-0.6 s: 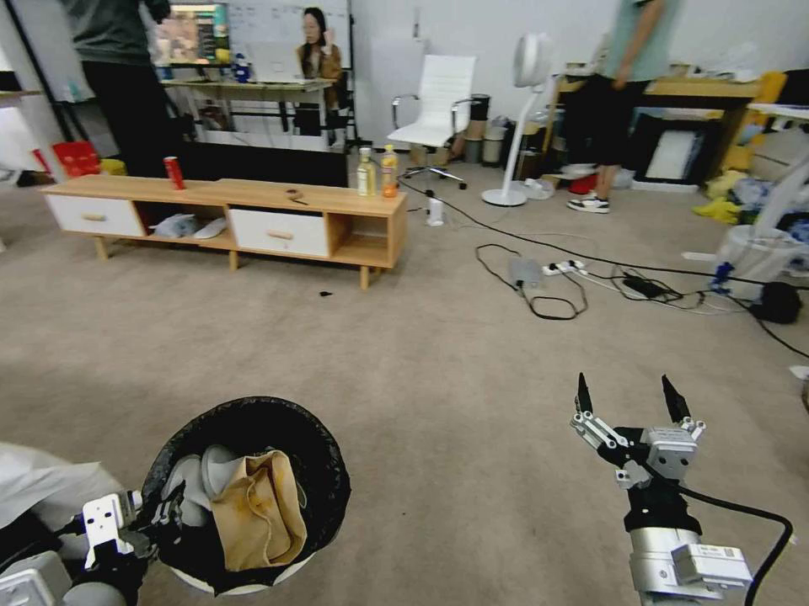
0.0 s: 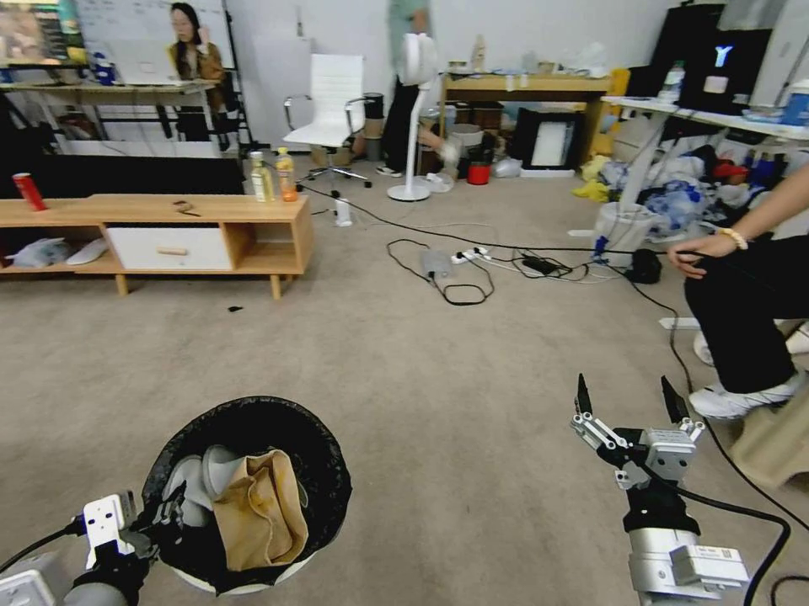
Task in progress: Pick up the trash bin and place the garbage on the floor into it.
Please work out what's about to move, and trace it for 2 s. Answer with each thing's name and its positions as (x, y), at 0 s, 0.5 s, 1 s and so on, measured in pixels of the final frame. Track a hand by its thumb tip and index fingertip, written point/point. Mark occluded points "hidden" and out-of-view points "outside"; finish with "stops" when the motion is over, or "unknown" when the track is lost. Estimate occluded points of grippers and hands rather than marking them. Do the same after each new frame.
human hand with bracelet: (674, 250)/(699, 276) (667, 250)/(694, 276) (673, 254)/(701, 281) (701, 276)/(731, 306) (718, 289)/(750, 321)

